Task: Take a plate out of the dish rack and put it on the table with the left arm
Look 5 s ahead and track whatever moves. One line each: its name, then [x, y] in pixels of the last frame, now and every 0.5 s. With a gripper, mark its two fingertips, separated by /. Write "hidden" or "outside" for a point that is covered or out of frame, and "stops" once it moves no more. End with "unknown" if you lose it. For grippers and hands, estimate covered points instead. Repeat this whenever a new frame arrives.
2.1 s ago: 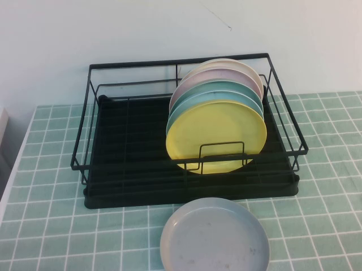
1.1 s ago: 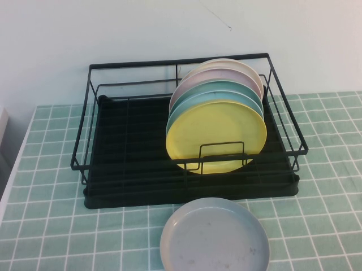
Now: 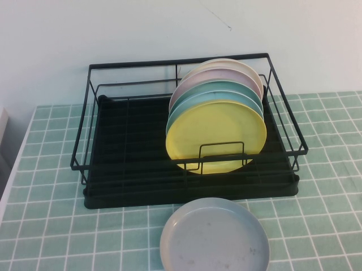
yellow plate: [216, 137] [216, 137] [216, 137] [216, 137] [216, 137] [216, 137] [216, 137] [216, 137] [221, 128] [233, 105] [243, 90]
robot's left gripper: outside outside outside [16, 203]/[16, 203] [81, 167]/[81, 167] [117, 116]/[117, 116] [173, 104]/[179, 110] [179, 94]/[197, 112] [180, 105]/[197, 120] [188, 116]/[191, 118] [192, 66]/[195, 67]

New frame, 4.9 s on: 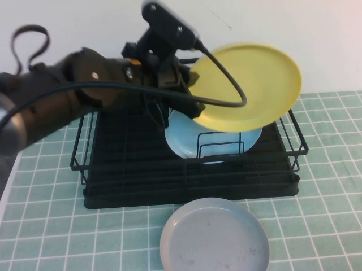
yellow plate: [243, 88] [243, 99] [204, 215] [212, 228] [213, 238] [214, 246] stops
robot's left gripper: [193, 76]/[195, 78] [174, 89]/[176, 91] [146, 205]/[149, 206] [162, 222]/[164, 222] [133, 215]/[156, 223] [89, 155]/[91, 156] [22, 168]/[23, 168] [11, 202]/[11, 202] outside outside outside

